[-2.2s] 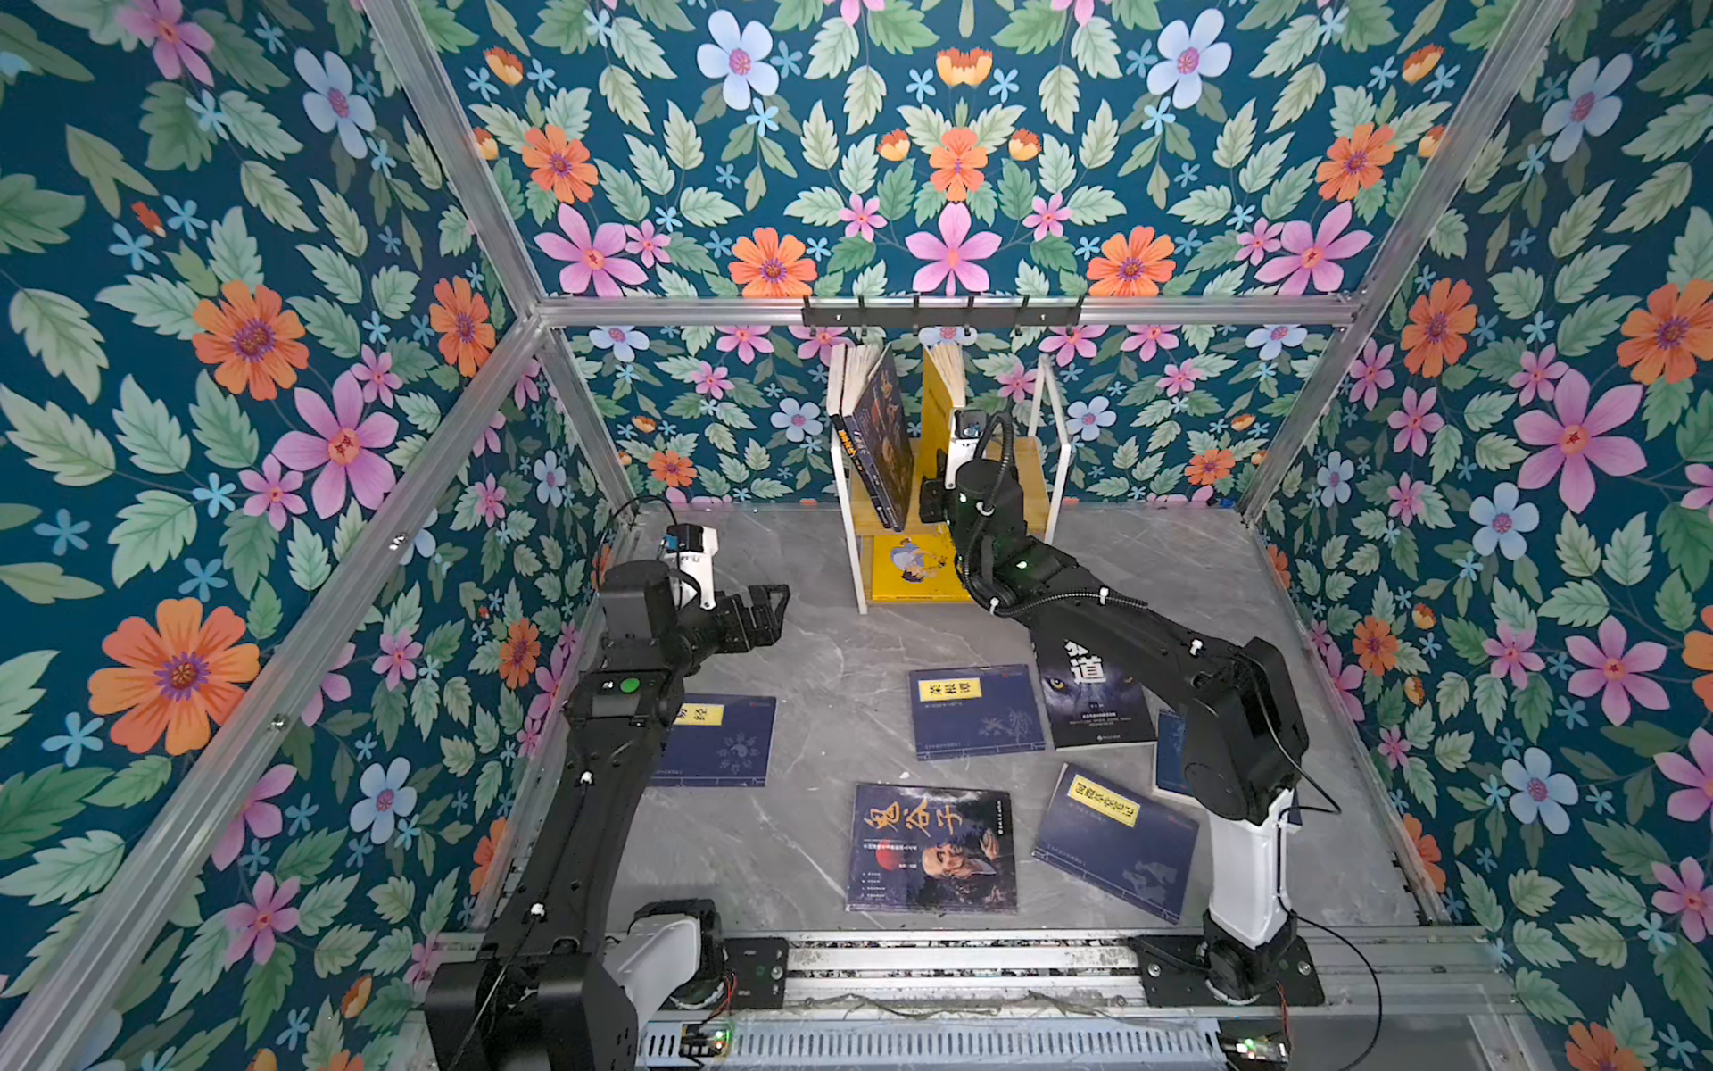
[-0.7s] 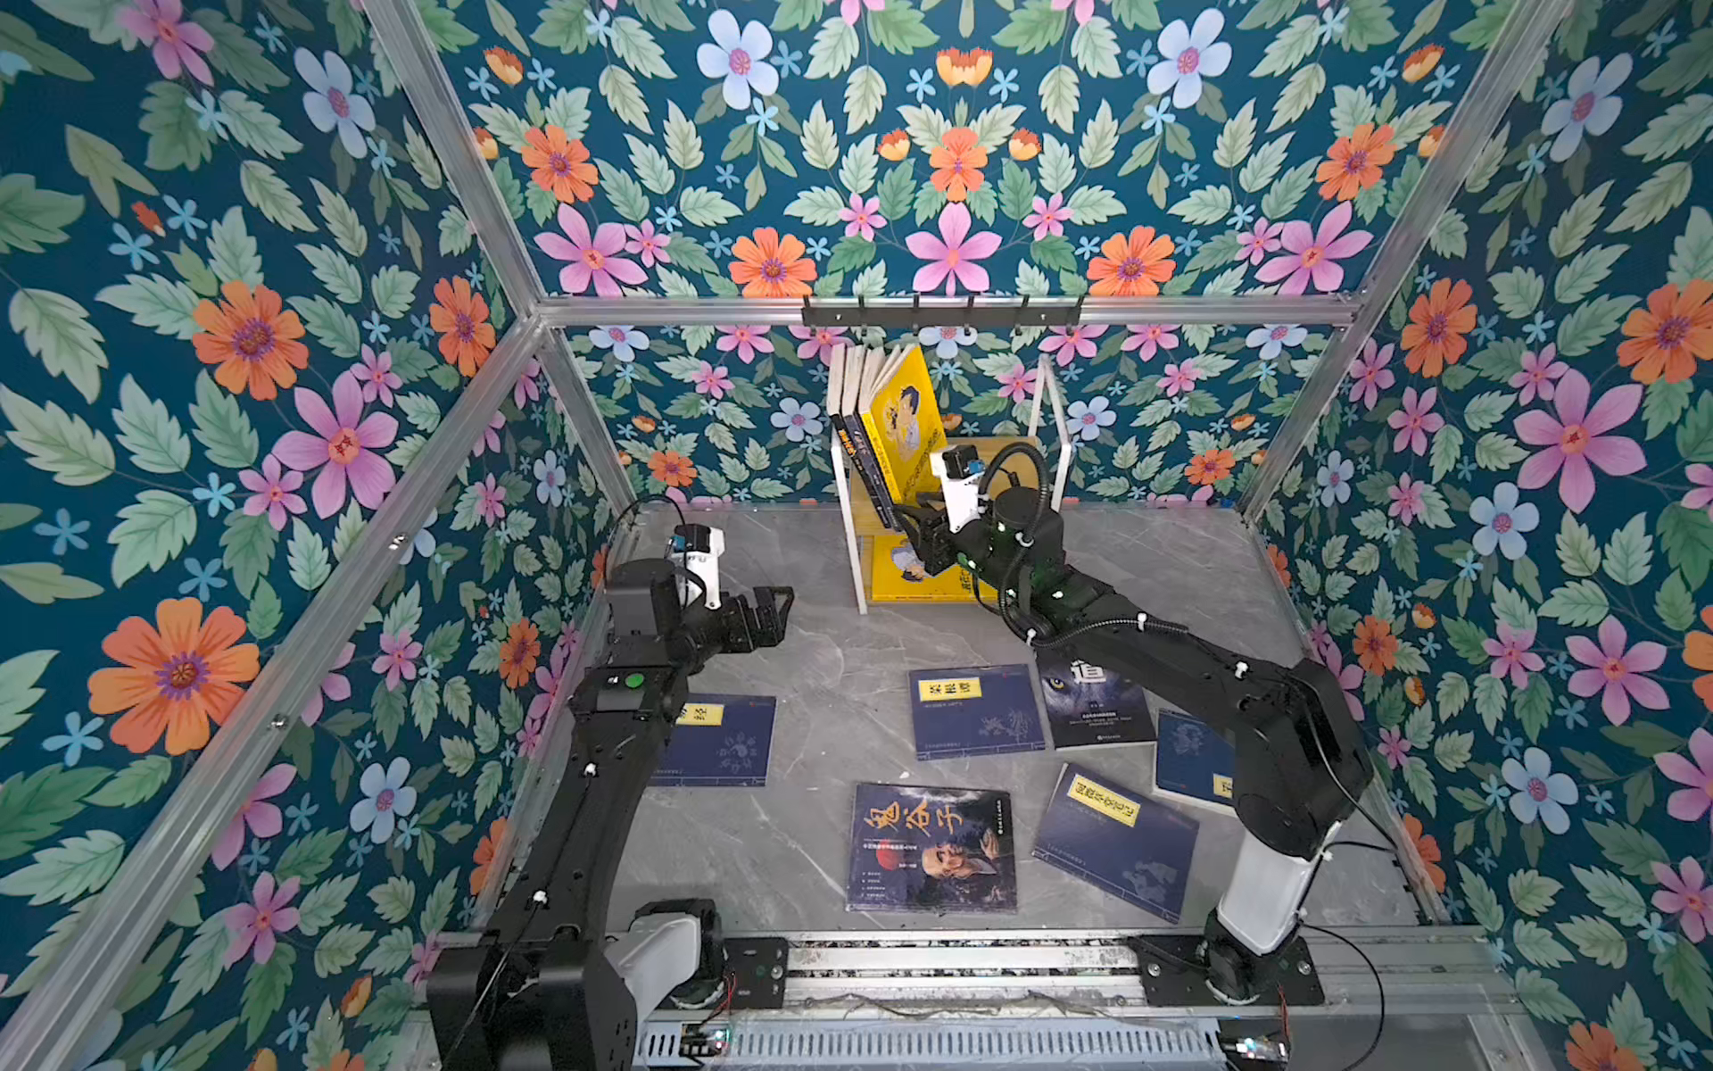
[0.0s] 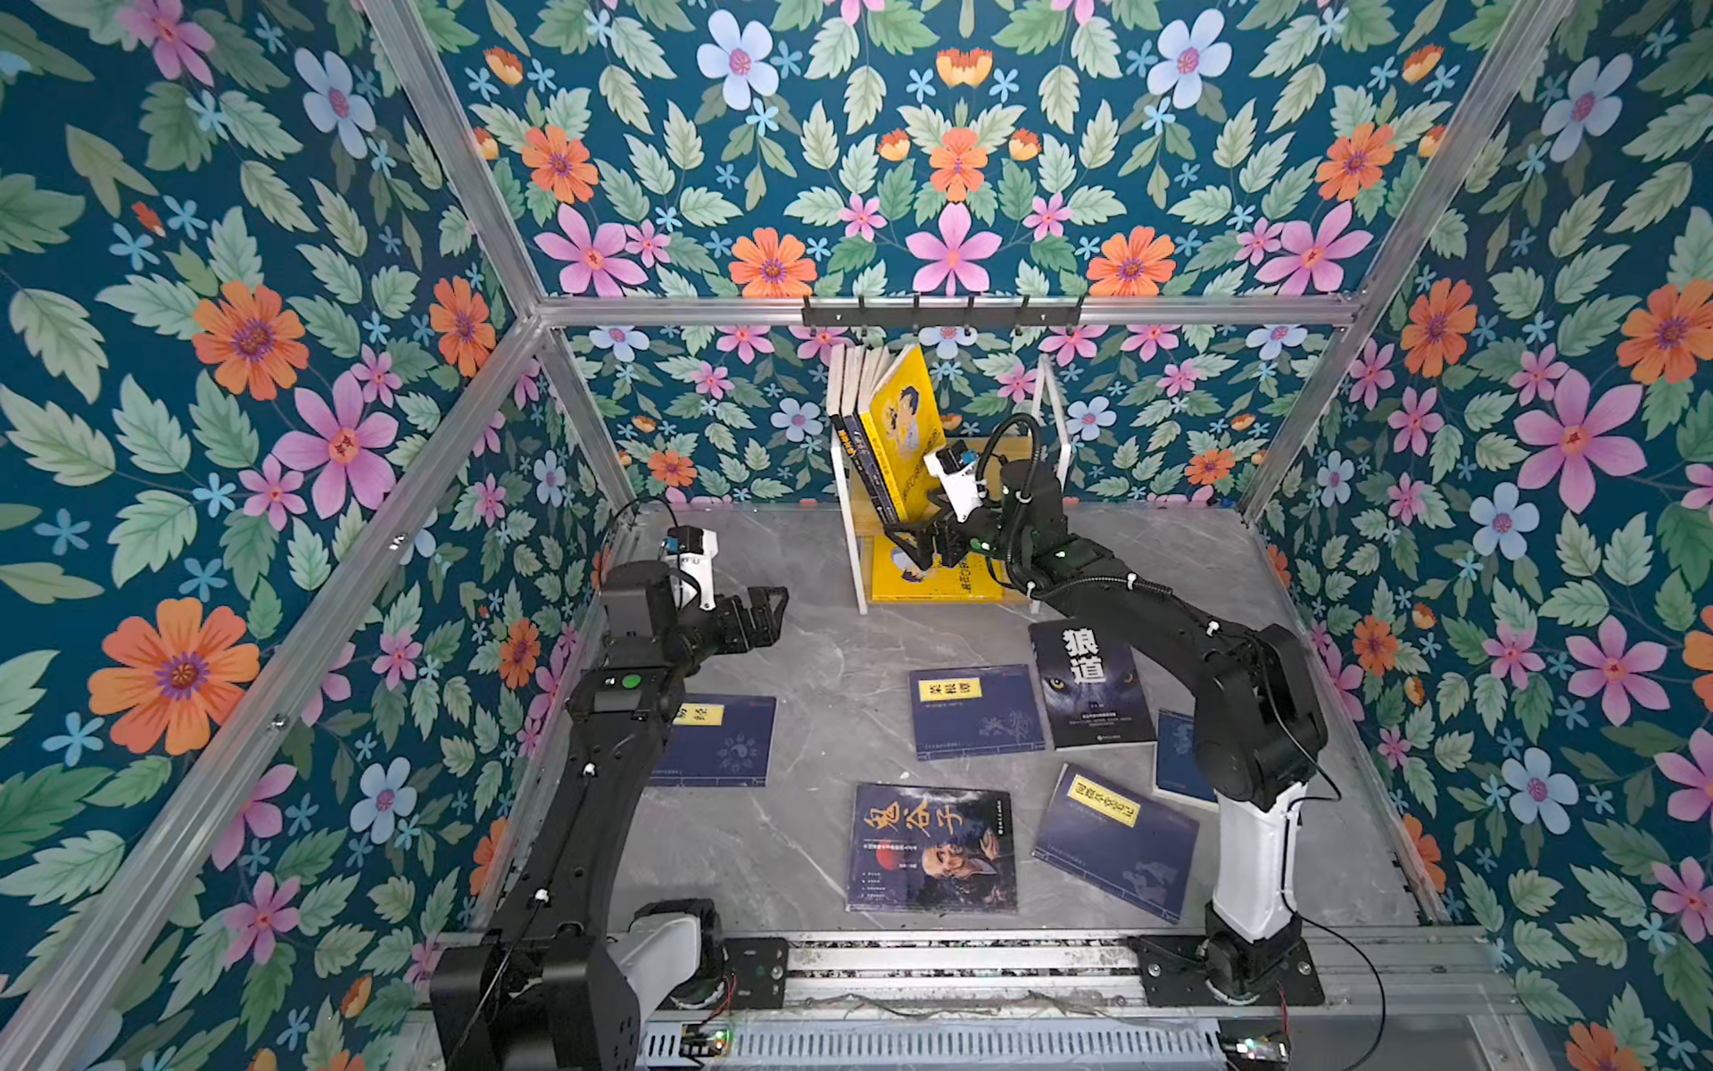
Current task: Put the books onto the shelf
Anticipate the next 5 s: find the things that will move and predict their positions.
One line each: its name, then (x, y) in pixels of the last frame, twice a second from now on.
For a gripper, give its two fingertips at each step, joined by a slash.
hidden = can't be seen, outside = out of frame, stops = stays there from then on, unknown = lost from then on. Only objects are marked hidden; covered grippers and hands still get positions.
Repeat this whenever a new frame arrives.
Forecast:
robot's left gripper: (725, 598)/(785, 592) (725, 599)/(784, 592) (725, 598)/(785, 592) (726, 600)/(785, 592) (733, 605)/(790, 598) (788, 646)/(830, 632) (834, 694)/(870, 670) (844, 682)/(880, 661) (848, 685)/(886, 670) (852, 685)/(885, 672) (859, 694)/(889, 680)
robot's right gripper: (889, 526)/(927, 494) (891, 532)/(918, 500) (888, 523)/(908, 496) (892, 519)/(908, 499) (902, 536)/(922, 510) (952, 619)/(986, 597) (1003, 700)/(1045, 700) (1005, 701)/(1044, 706) (1007, 714)/(1043, 722) (986, 717)/(1016, 724) (997, 706)/(1027, 715)

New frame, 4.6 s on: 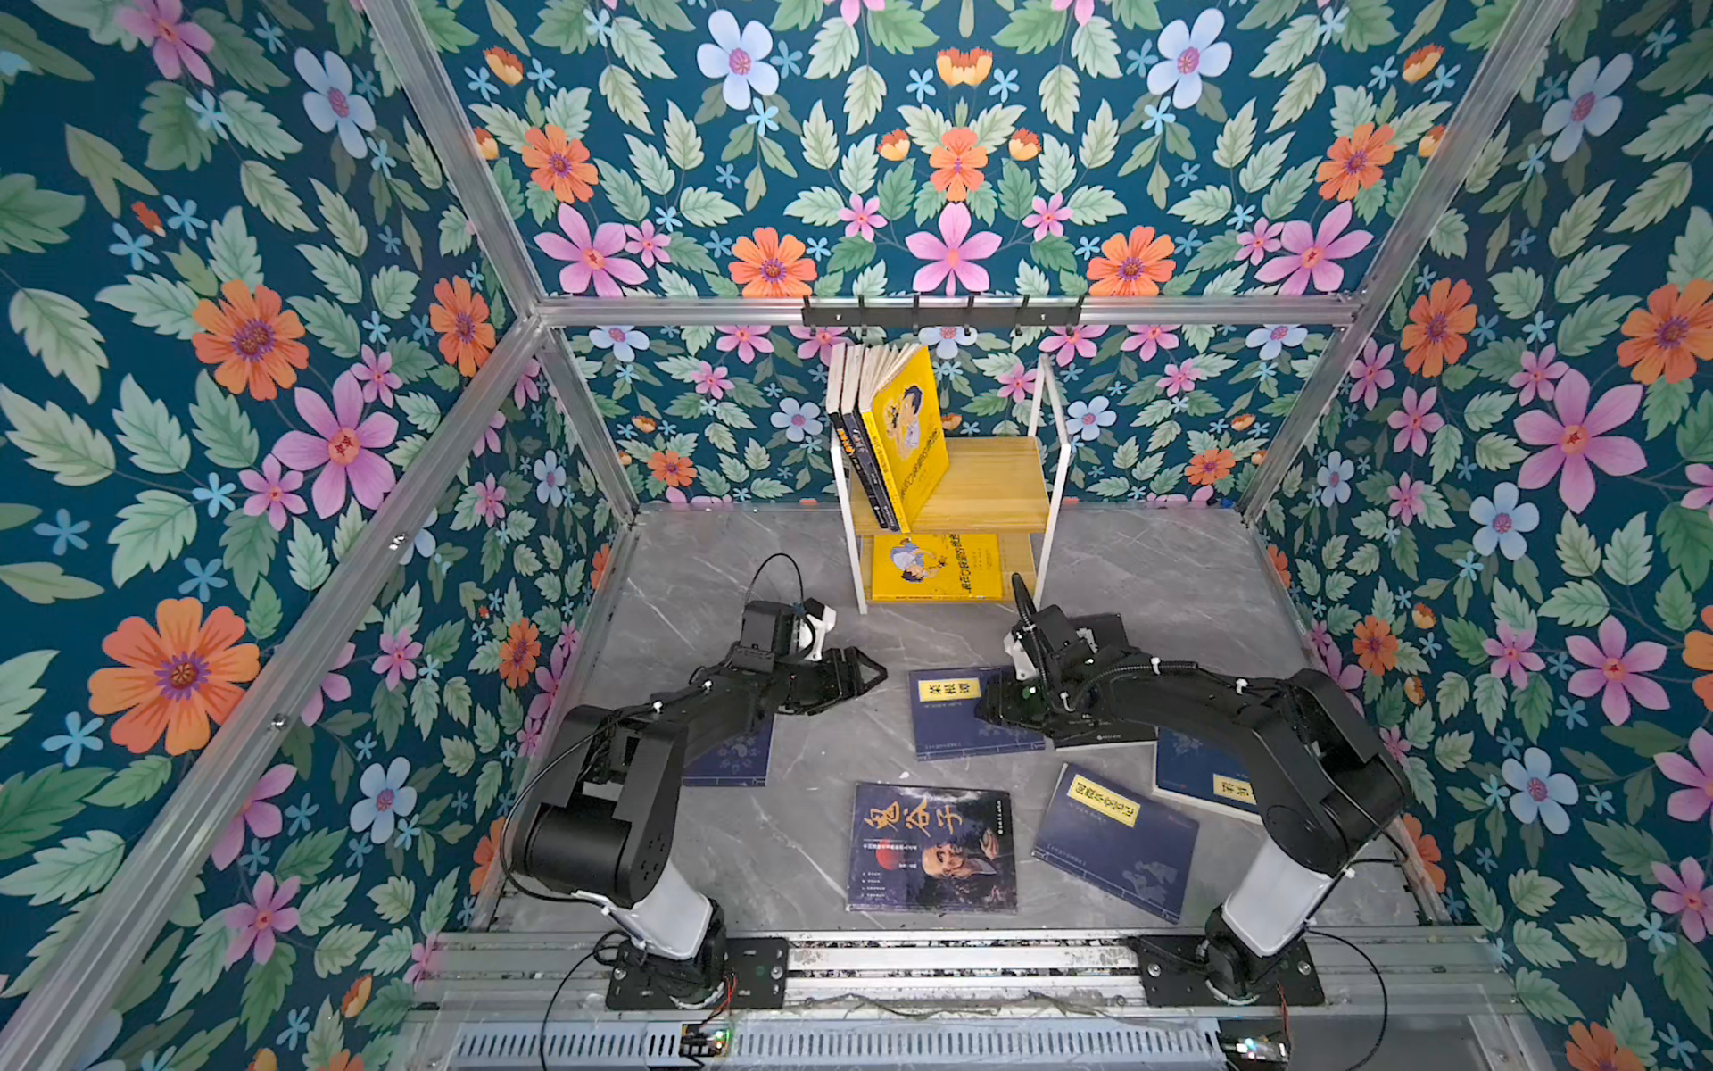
blue book with yellow label: (977, 710) (977, 710) (958, 710) (946, 705) (935, 700) (931, 699) (931, 701) (931, 703) (929, 696) (934, 665) (944, 606)
robot's left gripper: (853, 687)/(885, 674) (860, 693)/(891, 680) (863, 701)/(891, 686) (868, 693)/(887, 685) (879, 680)/(882, 678) (881, 679)/(883, 678) (882, 683)/(884, 682) (881, 684)/(883, 683) (857, 672)/(878, 662) (760, 648)/(791, 635) (727, 630)/(764, 615)
robot's right gripper: (975, 715)/(1004, 721) (1007, 710)/(1038, 719) (990, 715)/(1018, 722) (962, 710)/(989, 718) (961, 708)/(988, 716) (975, 717)/(1013, 709) (937, 760)/(961, 716) (922, 751)/(938, 709) (933, 713)/(935, 710) (944, 667)/(945, 664) (953, 603)/(954, 599)

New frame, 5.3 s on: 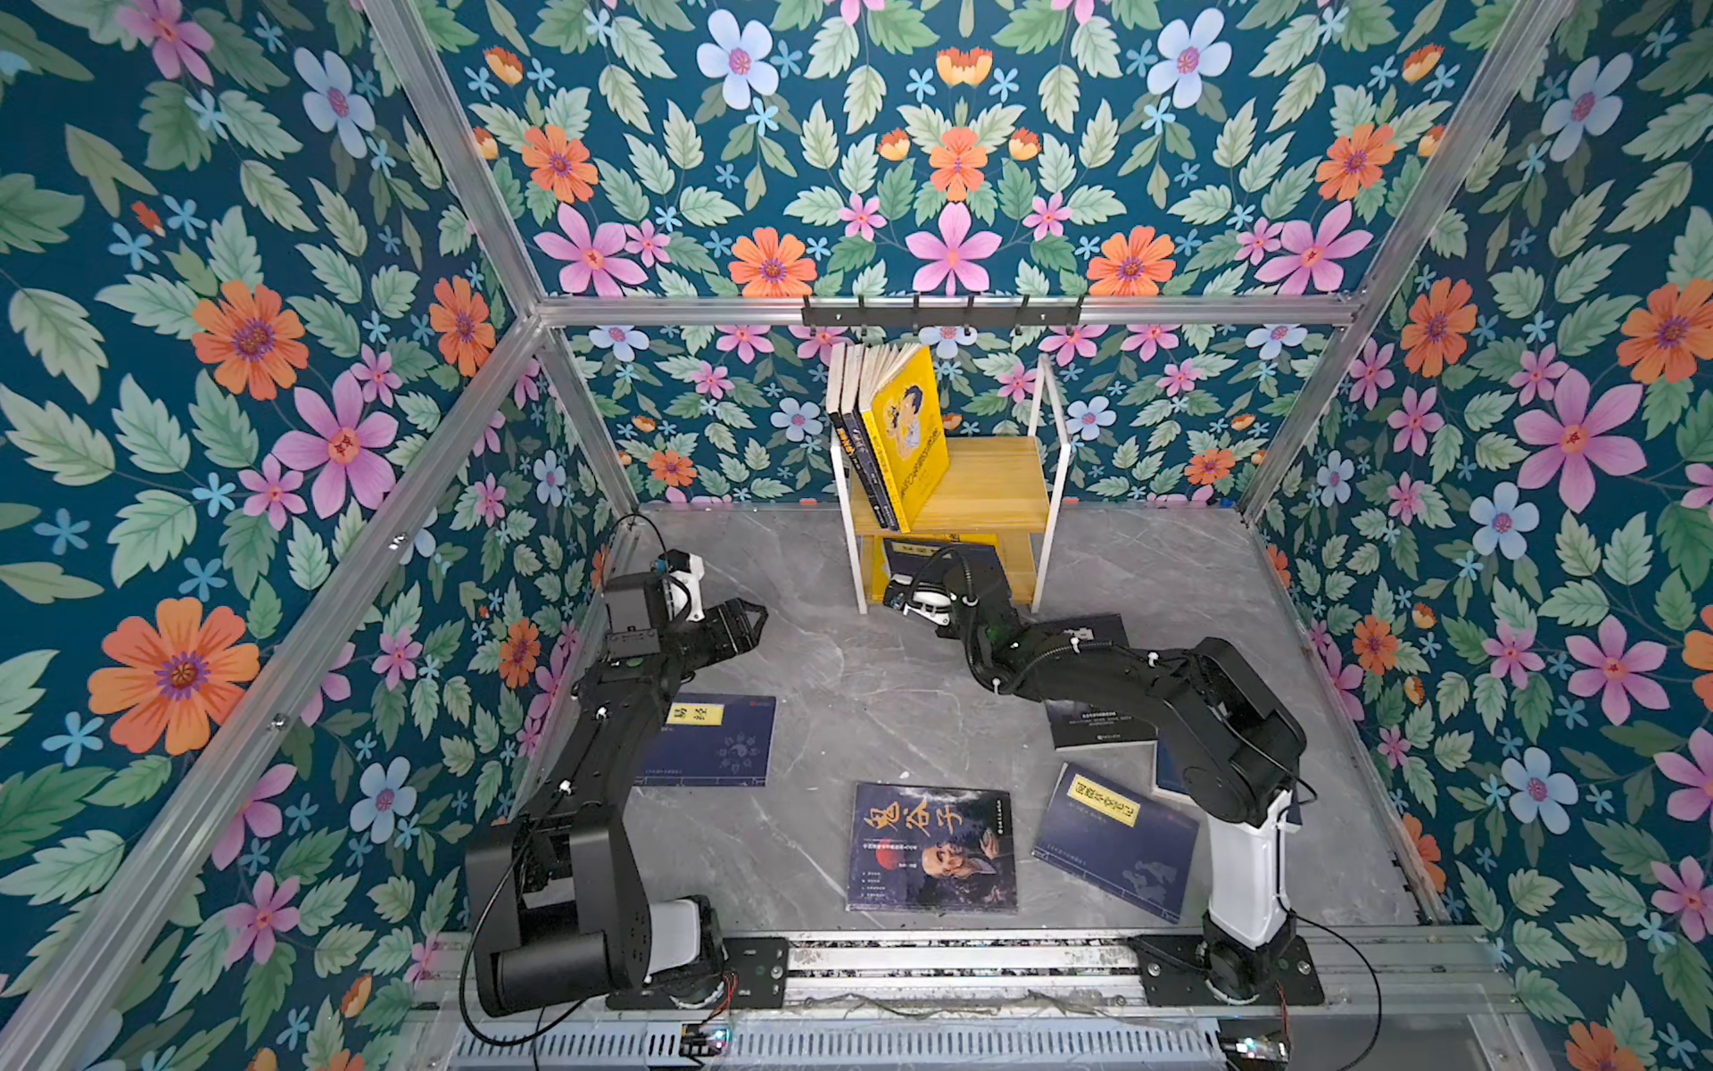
robot's right gripper: (949, 576)/(950, 573) (946, 595)/(947, 591) (944, 597)/(945, 594) (940, 618)/(943, 592) (948, 614)/(952, 581) (947, 608)/(951, 578) (938, 606)/(944, 575) (937, 601)/(943, 576) stops

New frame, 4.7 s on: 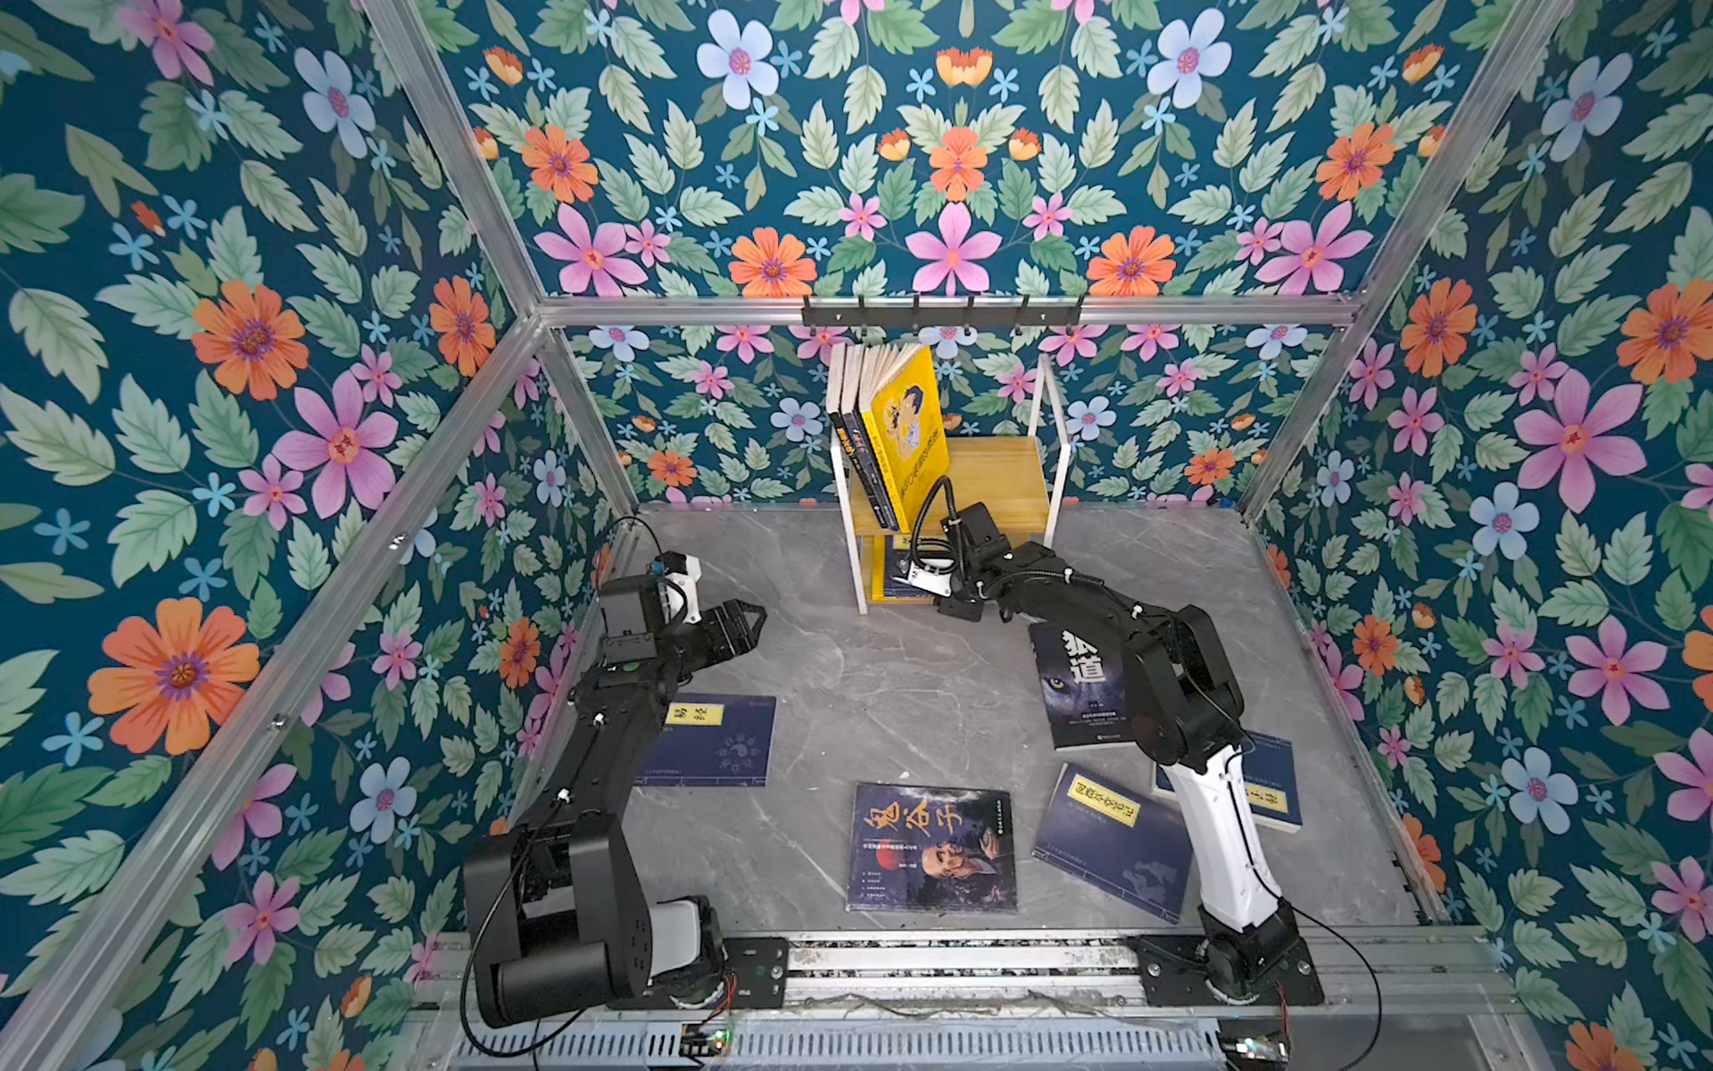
blue book with yellow label: (707, 739) (707, 739) (707, 739) (707, 739) (707, 739) (707, 739) (707, 739) (707, 739) (752, 747) (760, 755) (802, 728)
robot's left gripper: (723, 627)/(763, 612) (722, 627)/(762, 612) (722, 627)/(761, 612) (722, 627)/(761, 612) (714, 621)/(757, 608) (647, 647)/(708, 636) (619, 708)/(679, 682) (647, 725)/(695, 700) (698, 722)/(737, 699) (718, 715)/(755, 694) (749, 707)/(783, 691)
robot's right gripper: (942, 596)/(945, 577) (939, 588)/(943, 570) (936, 596)/(942, 570) (937, 593)/(942, 574) (933, 597)/(939, 571) (920, 679)/(935, 626) (938, 729)/(973, 674) (949, 749)/(984, 701) (817, 778)/(842, 721) (779, 823)/(798, 763) (850, 763)/(875, 713)

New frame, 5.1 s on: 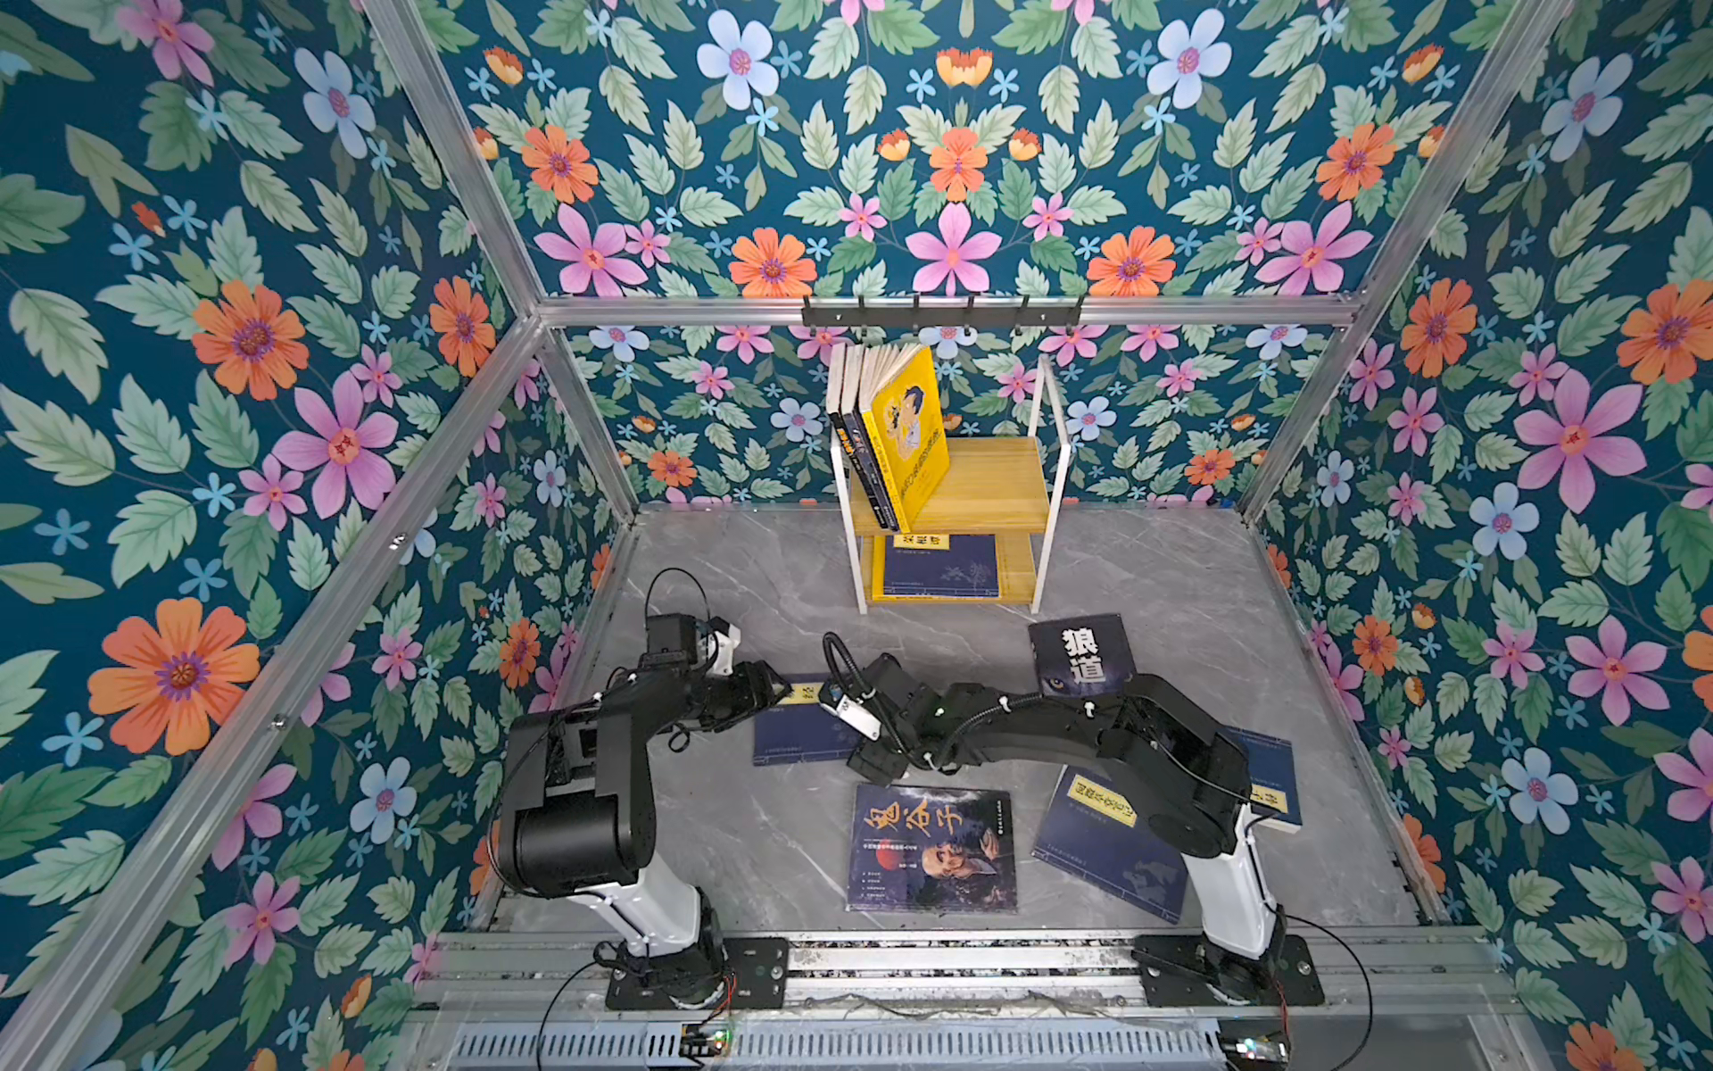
blue book with yellow label: (811, 723) (843, 726) (849, 718) (854, 707) (859, 696) (853, 691) (848, 687) (848, 683) (858, 687) (884, 688) (921, 654)
robot's left gripper: (756, 708)/(789, 692) (784, 713)/(802, 703) (801, 705)/(807, 701) (810, 694)/(811, 693) (812, 690)/(813, 689) (787, 694)/(813, 674) (801, 700)/(826, 676) (819, 686)/(822, 684) (833, 688)/(835, 686) (807, 684)/(830, 662) (757, 676)/(802, 659)
robot's right gripper: (860, 759)/(886, 710) (878, 758)/(906, 711) (881, 753)/(908, 706) (889, 755)/(915, 703) (878, 732)/(894, 688) (897, 701)/(898, 698) (878, 697)/(879, 695) (878, 715)/(884, 692) (867, 699)/(874, 672) (893, 685)/(894, 681) (953, 647)/(954, 643)

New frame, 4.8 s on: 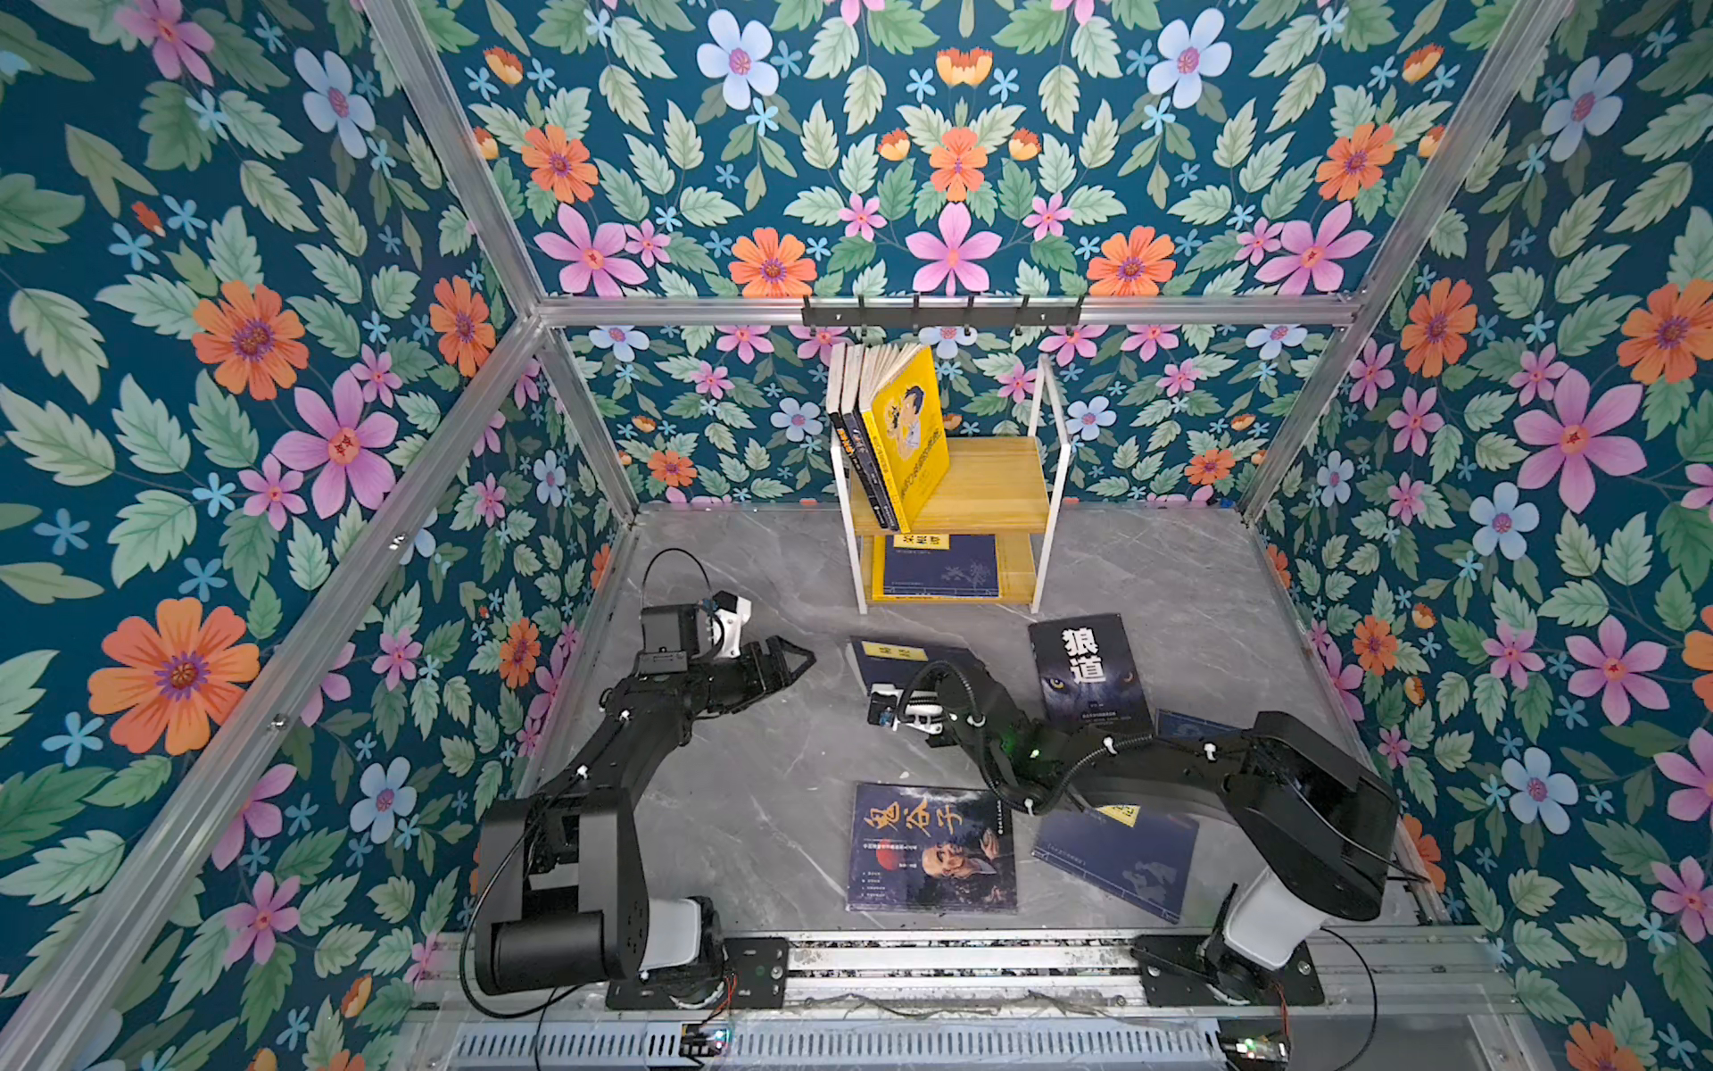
blue book with yellow label: (913, 680) (934, 614) (945, 583) (942, 591) (939, 582) (937, 572) stops
robot's left gripper: (777, 676)/(813, 658) (745, 669)/(792, 654) stops
robot's right gripper: (925, 673)/(926, 669) (963, 610)/(964, 607) (959, 574)/(959, 570) (944, 601)/(947, 576) (943, 597)/(944, 590) (943, 576)/(943, 573) (943, 572)/(943, 569) (942, 574)/(942, 570) (939, 576)/(940, 570) (936, 591)/(939, 564) (939, 604)/(942, 565)

